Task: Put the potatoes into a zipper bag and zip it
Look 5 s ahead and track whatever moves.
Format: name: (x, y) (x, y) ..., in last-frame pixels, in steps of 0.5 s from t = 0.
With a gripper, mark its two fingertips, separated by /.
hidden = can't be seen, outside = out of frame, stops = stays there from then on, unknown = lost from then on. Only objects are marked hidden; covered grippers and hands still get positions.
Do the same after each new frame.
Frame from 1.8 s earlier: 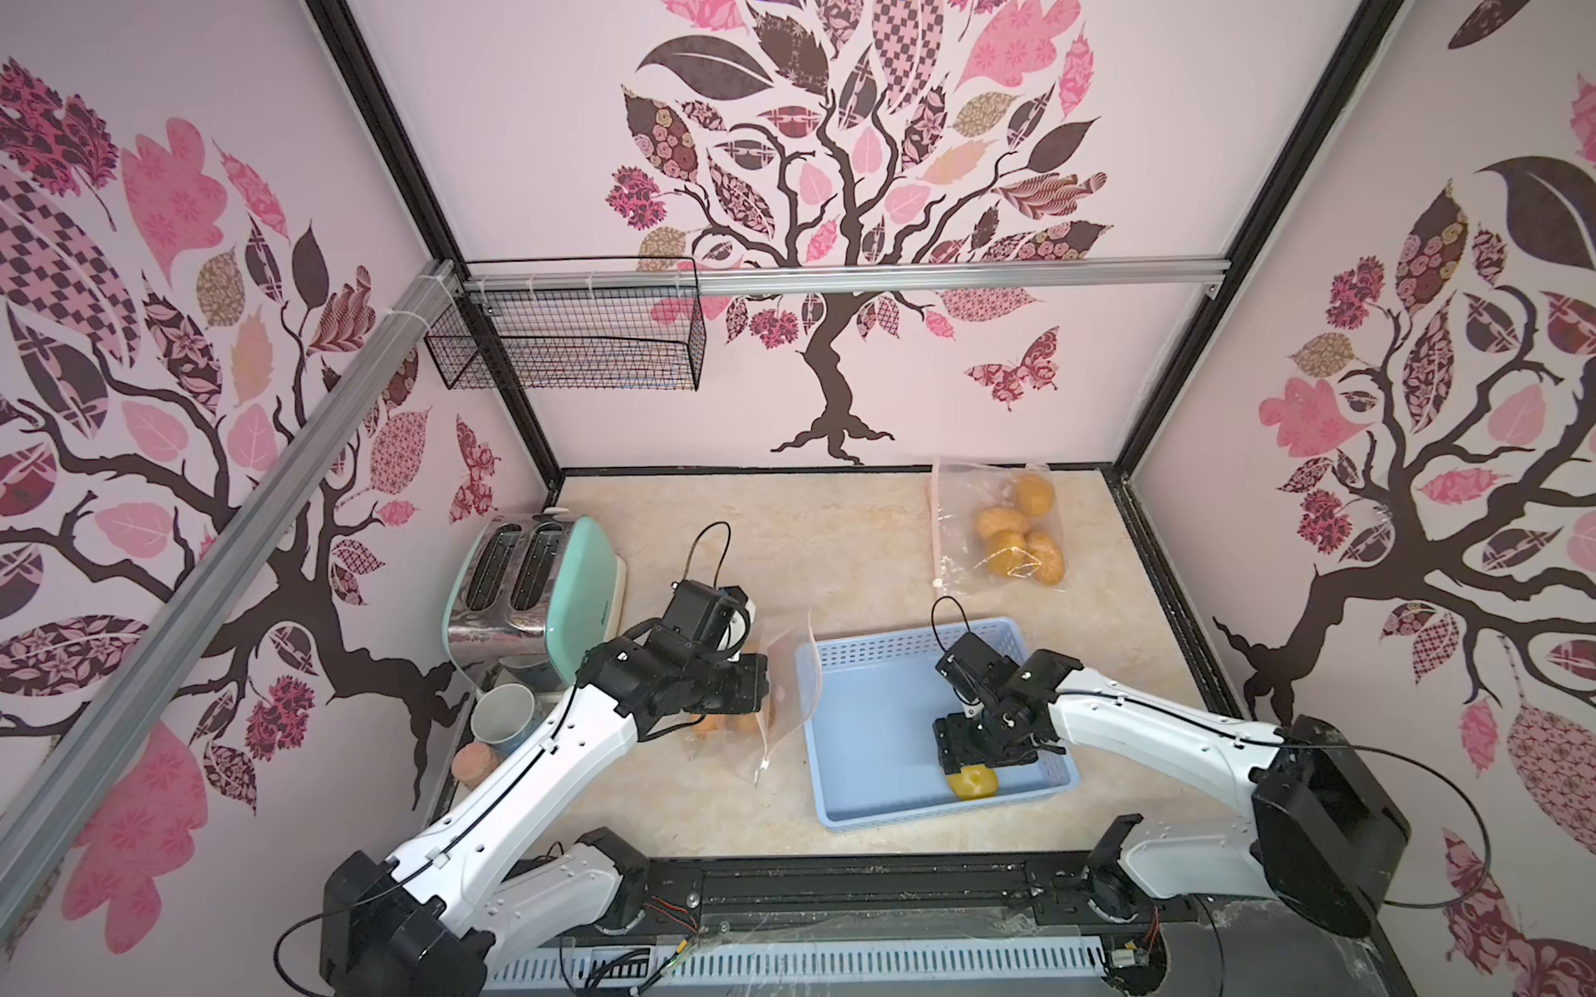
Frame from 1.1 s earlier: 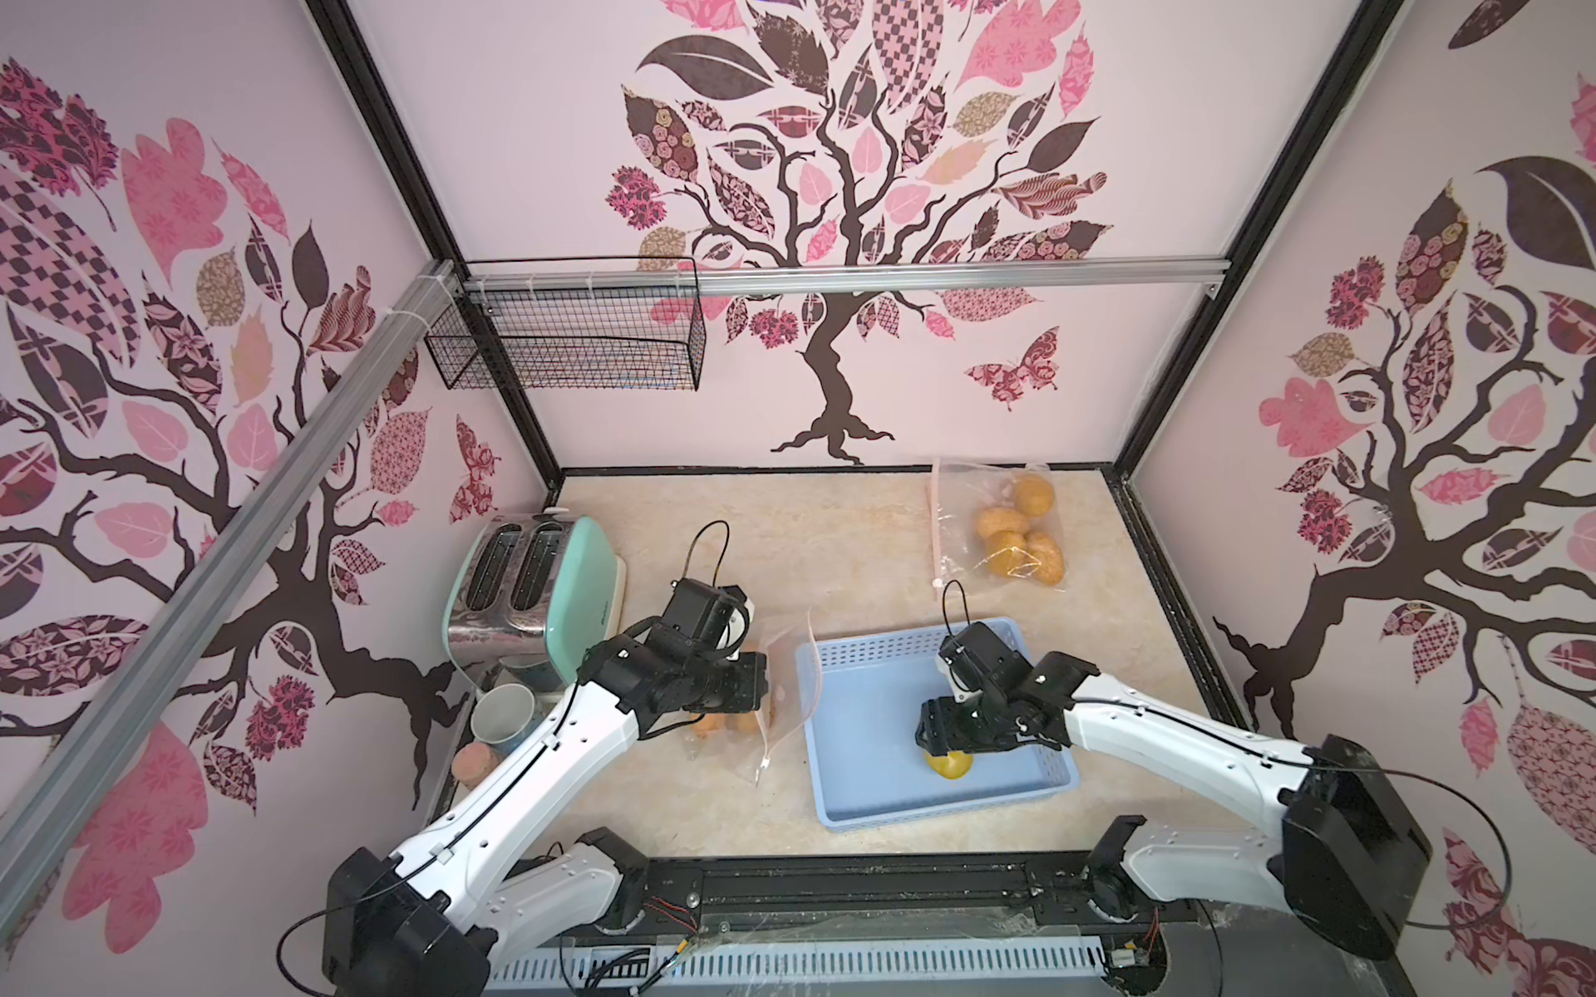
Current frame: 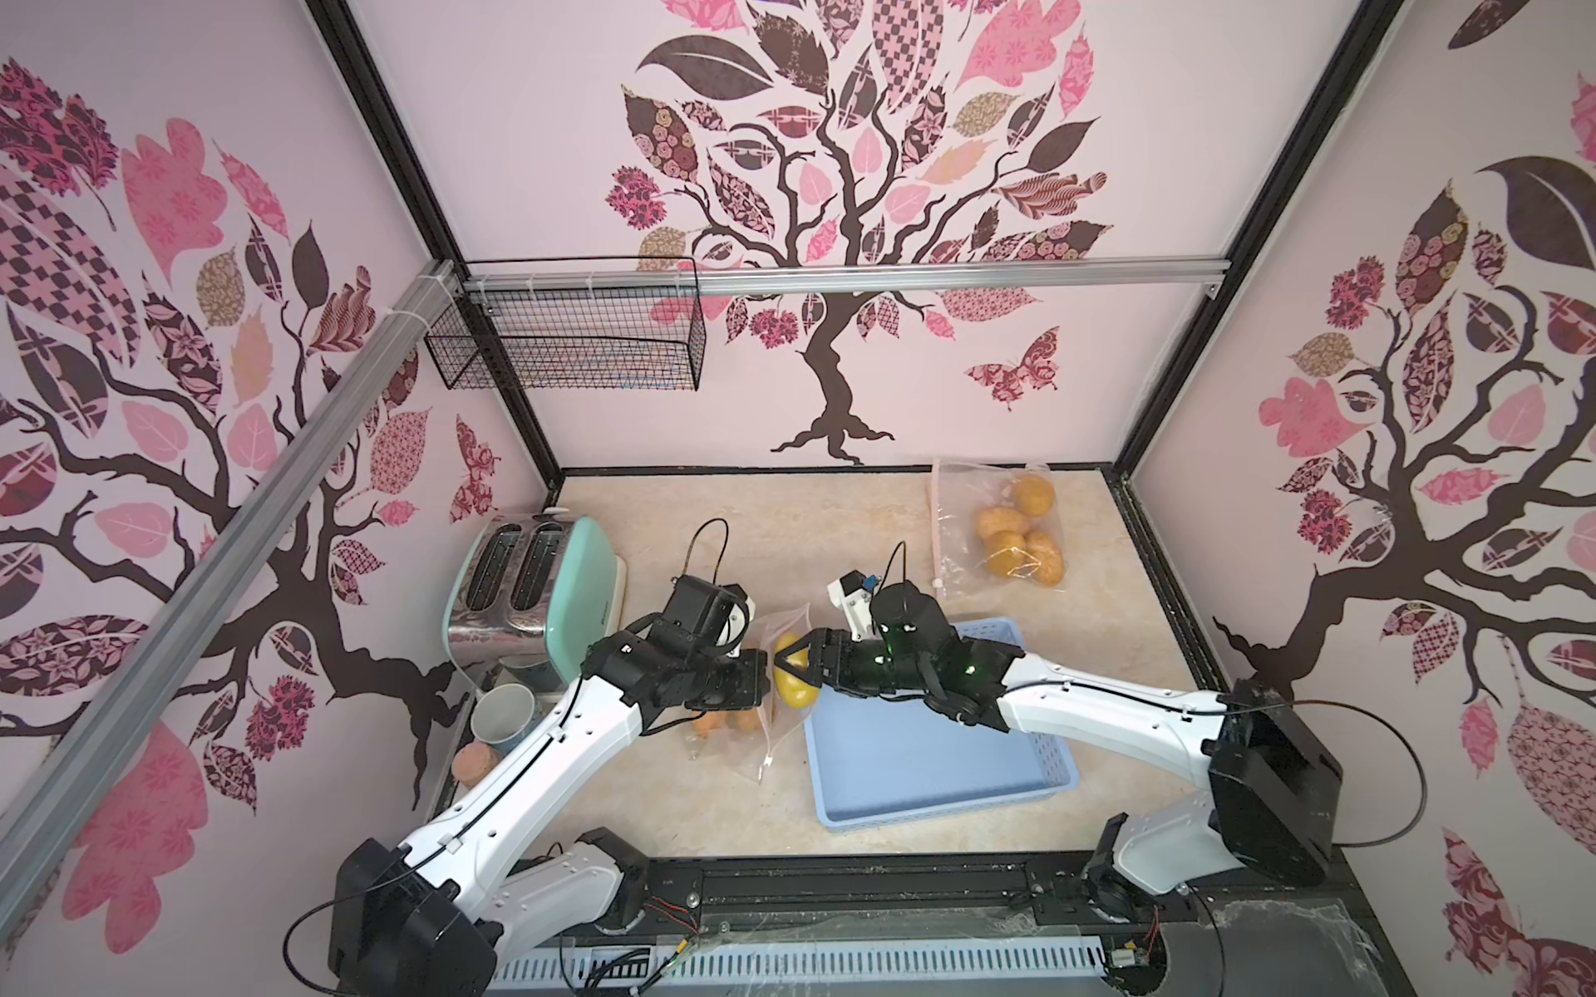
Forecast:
yellow potato: (795, 675) (790, 675) (761, 715) (750, 715) (726, 730) (736, 743) (716, 733) (751, 670) (772, 622) (781, 612) (789, 610)
dotted clear zipper bag: (751, 695) (751, 695) (746, 695) (740, 695) (713, 710) (731, 715) (718, 715) (754, 668) (777, 624) (789, 614) (799, 613)
orange-brown potato: (708, 720) (708, 720) (703, 723) hidden (668, 728) hidden hidden (748, 695) (770, 652) (778, 639) (782, 636)
orange potato: (746, 713) (746, 713) hidden (748, 668) (723, 683) (748, 695) (746, 690) (771, 649) (797, 621) (810, 614) (819, 611)
robot's left gripper: (766, 687)/(767, 687) (767, 687)/(768, 687) (757, 690)/(757, 690) (734, 660)/(735, 660) (710, 673)/(711, 673) (722, 689)/(723, 689) (715, 689)/(728, 690) (685, 670)/(733, 675) (709, 676)/(753, 679) (704, 637)/(748, 656) (716, 639)/(745, 659)
robot's right gripper: (776, 660)/(805, 669) (765, 652)/(805, 659) (796, 628)/(847, 615) (837, 658)/(873, 603) (795, 672)/(796, 617) (789, 696)/(780, 651) (776, 663)/(776, 661) (810, 597)/(810, 596) (834, 567)/(834, 565) (842, 570)/(842, 569) (852, 577)/(852, 575)

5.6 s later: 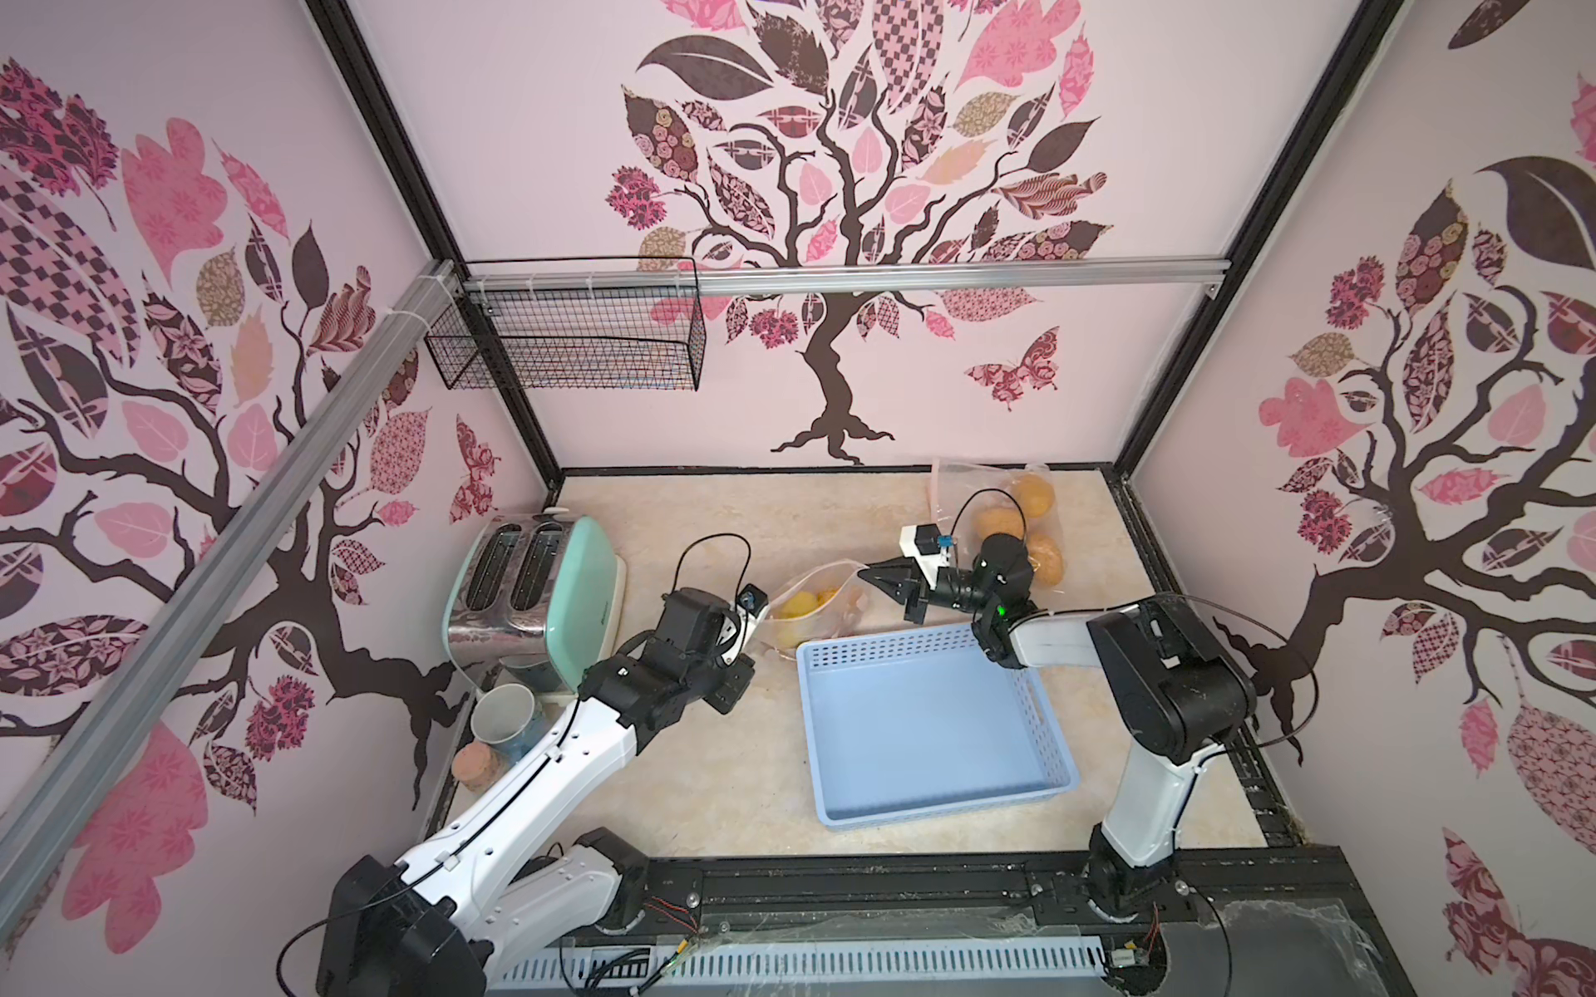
yellow potato: (798, 608) (798, 609) (798, 611) (801, 608) (803, 608) (803, 608) (803, 609) (793, 613) (760, 636) (734, 669) (736, 678)
dotted clear zipper bag: (810, 611) (810, 612) (810, 613) (813, 611) (815, 611) (813, 611) (811, 611) (807, 613) (780, 629) (753, 652) (753, 660)
orange-brown potato: (786, 633) (786, 634) (786, 636) (788, 633) (788, 633) (787, 633) (786, 633) (780, 635) (752, 666) (725, 710) (729, 714)
orange potato: (830, 608) (832, 604) (833, 601) (833, 601) (835, 601) (835, 601) (836, 602) (831, 604) (799, 635) (766, 679) (769, 681)
robot's left gripper: (730, 649)/(749, 664) (704, 639)/(732, 666) (727, 625)/(745, 644) (734, 636)/(744, 649) (741, 639)/(741, 640) (728, 621)/(752, 649) (737, 637)/(746, 647) (745, 636)/(746, 637) (718, 639)/(719, 640) (715, 667)/(715, 668) (719, 675)/(720, 676)
robot's right gripper: (860, 571)/(860, 570) (861, 579)/(861, 578) (861, 581)/(861, 580) (862, 582)/(863, 580) (864, 580)/(864, 579) (865, 583)/(865, 582) (865, 584)/(865, 583) (865, 585)/(865, 583) (865, 596)/(871, 557) (822, 625)/(815, 585) (750, 663)/(737, 627)

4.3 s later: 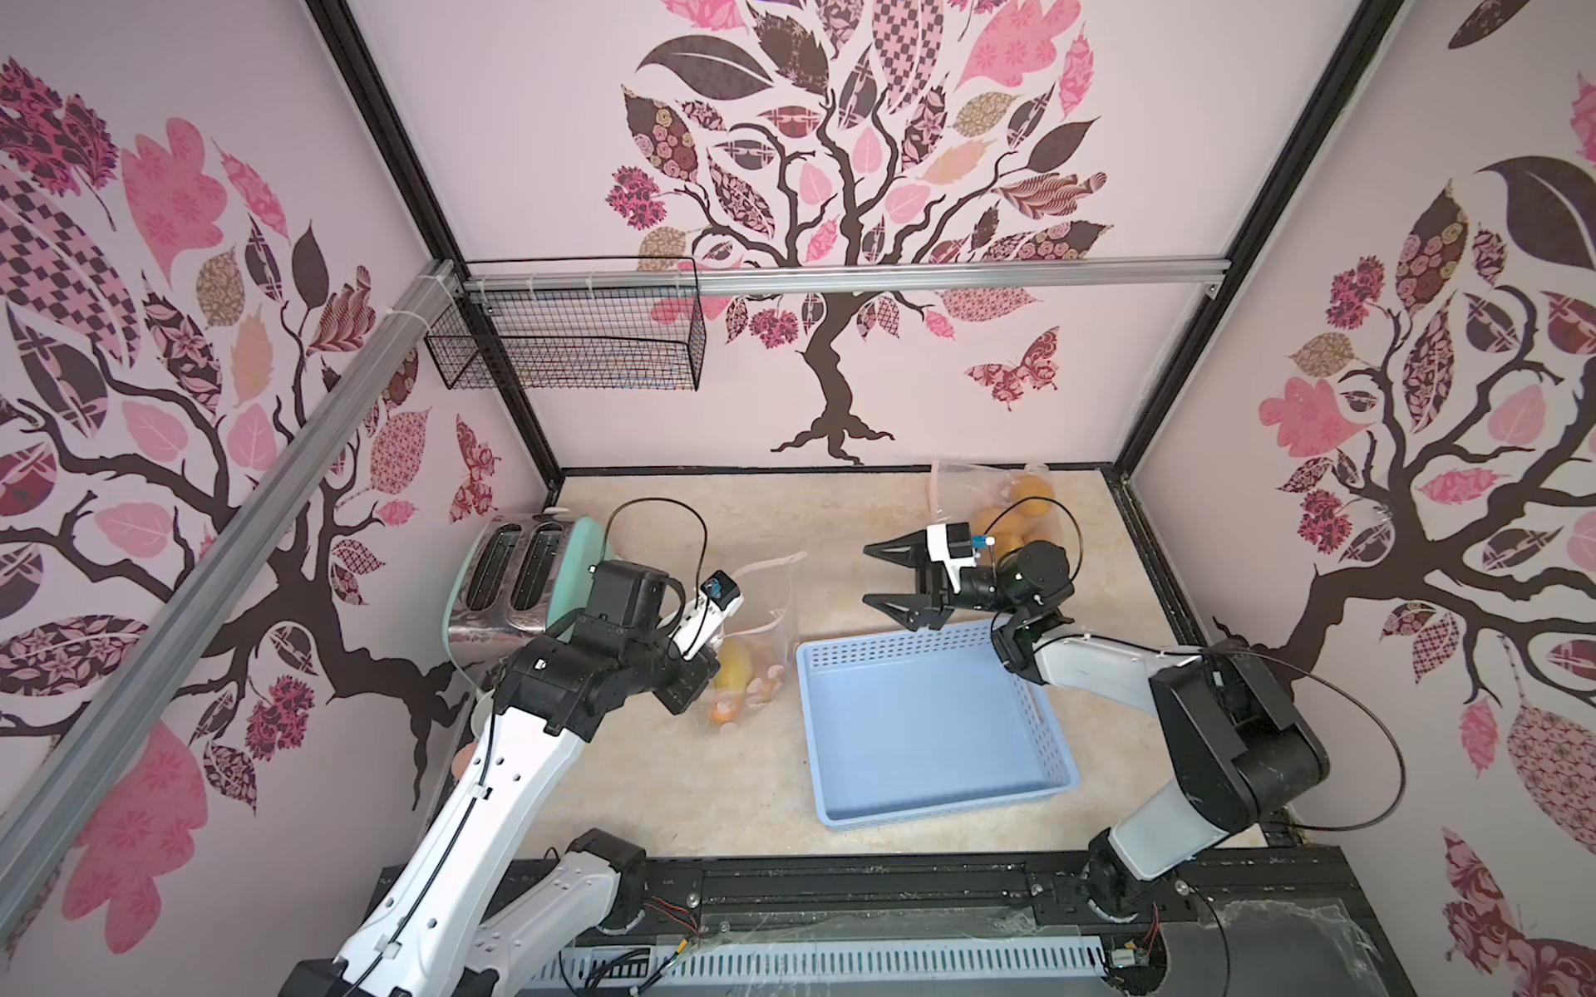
yellow potato: (733, 665) (735, 674) (738, 683) (738, 690) (741, 695) (741, 696) (743, 700) (745, 709) (748, 712) (730, 718) (725, 728)
dotted clear zipper bag: (753, 648) (753, 657) (753, 663) (753, 668) (753, 673) (754, 674) (756, 682) (756, 704) (756, 708) (734, 728) (728, 747)
orange-brown potato: (723, 708) (728, 712) (731, 715) (736, 725) (738, 728) (736, 729) (738, 736) (738, 752) (738, 757) (703, 768) (698, 786)
orange potato: (766, 678) (768, 680) (771, 683) (771, 690) (773, 695) (773, 696) (773, 703) (775, 717) (775, 720) (757, 740) (753, 755)
robot's left gripper: (711, 656)/(712, 656) (717, 675)/(718, 676) (720, 676)/(721, 677) (718, 680)/(719, 681) (721, 680)/(722, 681) (720, 680)/(721, 681) (707, 665)/(731, 692) (727, 661)/(746, 686) (739, 672)/(740, 674) (725, 671)/(726, 672) (719, 687)/(720, 688)
robot's right gripper: (862, 599)/(863, 553) (773, 653)/(760, 614) (730, 667)/(720, 643) (724, 679)/(717, 660) (729, 681)/(720, 660) (726, 680)/(721, 667) (733, 675)/(730, 668) (739, 671)/(737, 664) (740, 675)/(737, 667) (750, 685)/(735, 641) (741, 682)/(731, 647)

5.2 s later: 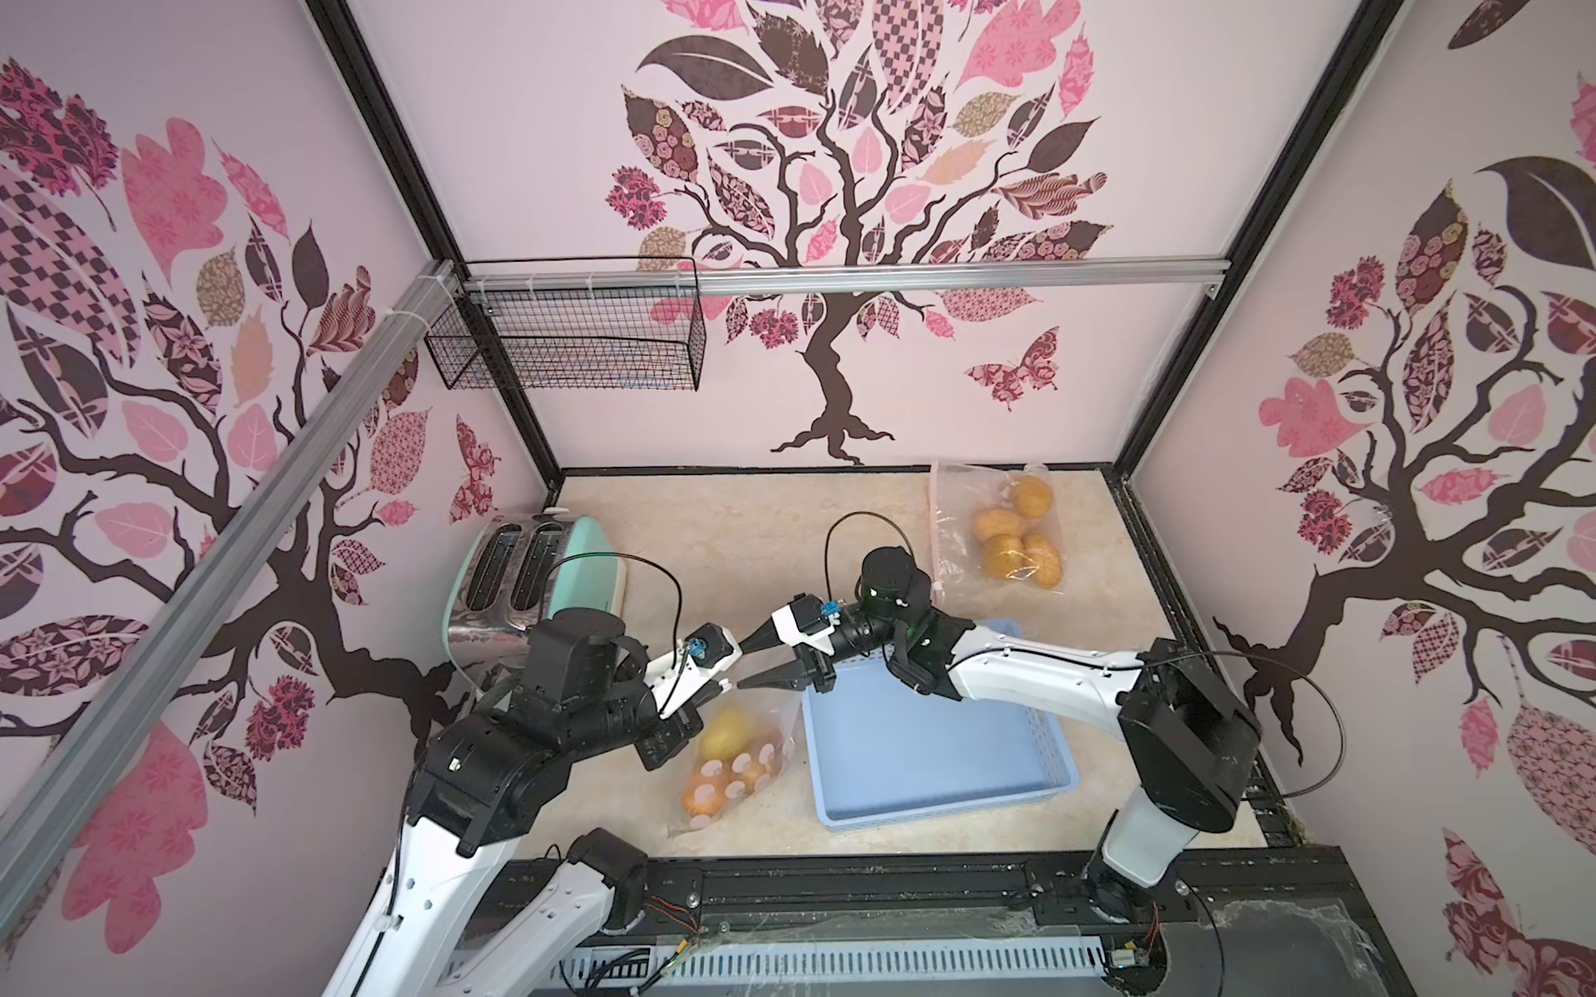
yellow potato: (728, 733) (727, 733) (725, 733) (722, 731) (718, 730) (720, 726) (725, 719) (719, 713) (708, 713) (713, 674) (763, 541)
dotted clear zipper bag: (731, 753) (732, 753) (733, 753) (729, 753) (726, 753) (722, 746) (715, 736) (712, 729) (708, 725) (713, 687) (761, 546)
orange-brown potato: (706, 795) (703, 794) (700, 792) (698, 790) (696, 788) (689, 782) (669, 769) (662, 762) (653, 760) (665, 725) (748, 598)
orange potato: (756, 758) (756, 758) (756, 757) (756, 756) (756, 755) (754, 754) (744, 757) (736, 753) (728, 753) (739, 710) (803, 561)
robot's left gripper: (719, 687)/(719, 688) (717, 686)/(718, 687) (717, 686)/(717, 687) (717, 687)/(717, 688) (715, 683)/(715, 684) (706, 680)/(707, 682) (669, 679)/(670, 681) (653, 676)/(654, 677) (633, 671)/(634, 672) (616, 644)/(634, 659) (605, 615)/(652, 639)
robot's right gripper: (737, 687)/(728, 657) (731, 706)/(722, 680) (723, 701)/(715, 681) (721, 701)/(717, 688) (716, 691)/(714, 683) (728, 688)/(726, 680) (752, 685)/(749, 677) (791, 676)/(790, 669) (811, 664)/(811, 657) (806, 649)/(807, 642) (819, 467)/(821, 463)

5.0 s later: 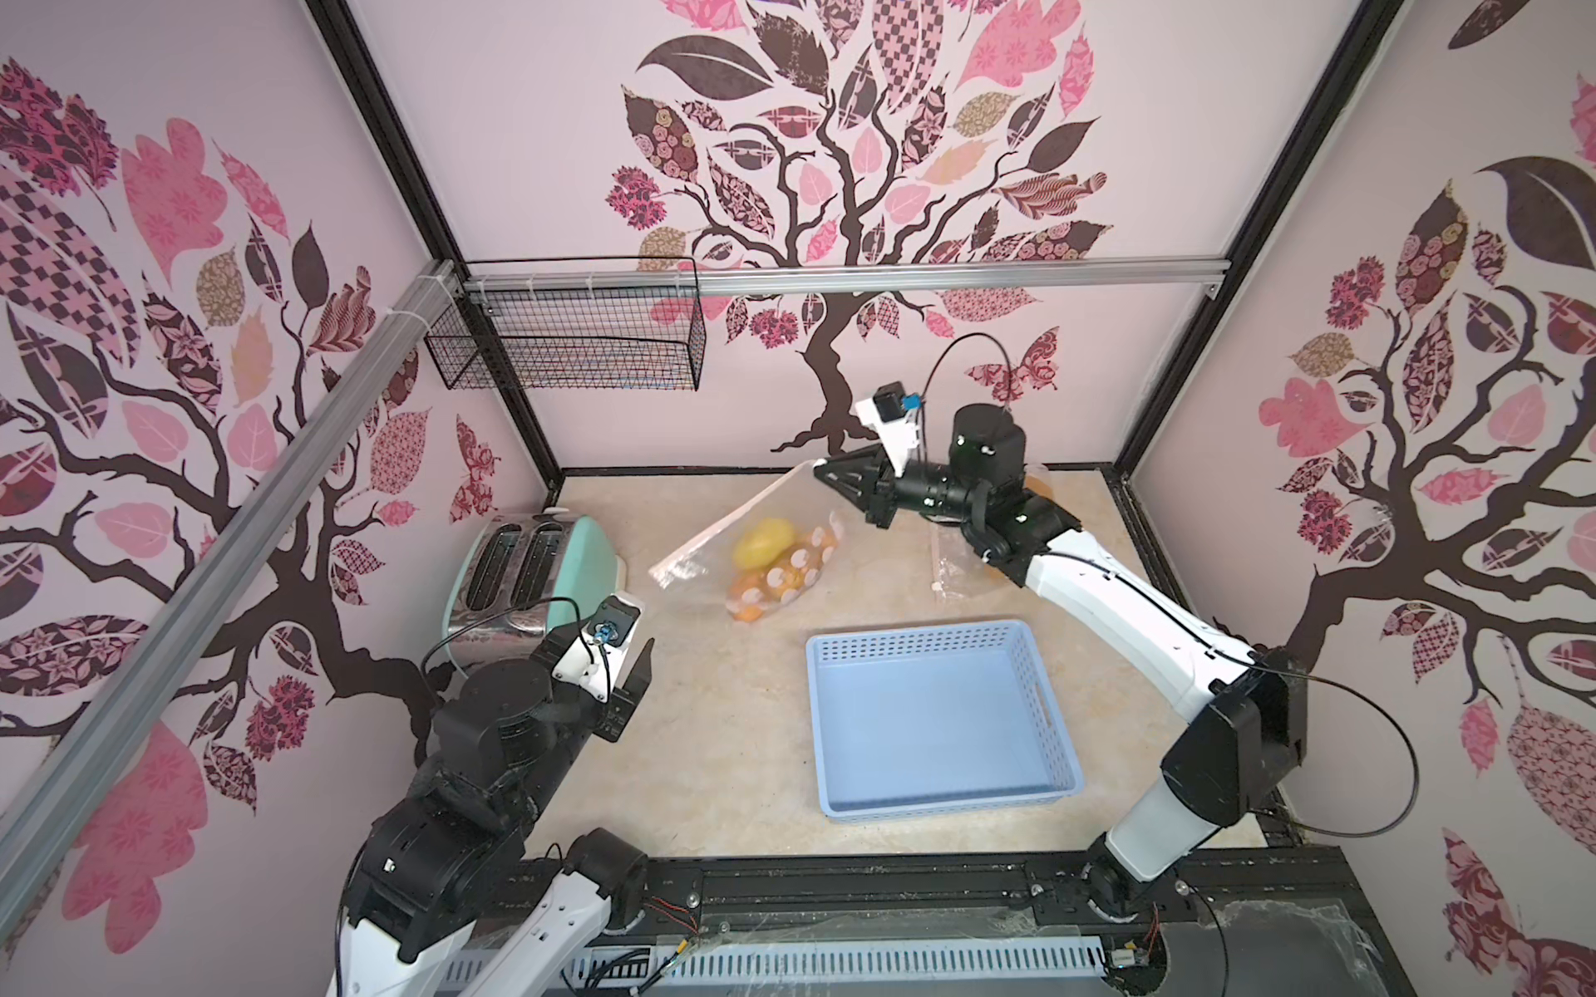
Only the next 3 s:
yellow potato: (763, 541) (808, 541) (852, 541) (870, 541) stops
dotted clear zipper bag: (761, 546) (819, 543) (877, 540) (900, 538) stops
orange-brown potato: (748, 598) (803, 561) (858, 523) (880, 508) stops
orange potato: (803, 561) (859, 542) (915, 523) (938, 516) stops
robot's left gripper: (605, 615)/(652, 639) (666, 624)/(710, 646) (685, 636)/(727, 658) (654, 609)/(716, 613) (603, 644)/(662, 638) (619, 604)/(675, 600) (613, 605)/(670, 598)
robot's right gripper: (819, 467)/(821, 463) (971, 418)/(976, 417) (944, 567)/(951, 565) (954, 540)/(1001, 526) (1025, 611)/(1089, 618) (1034, 598)/(1097, 611) (1032, 595)/(1093, 606)

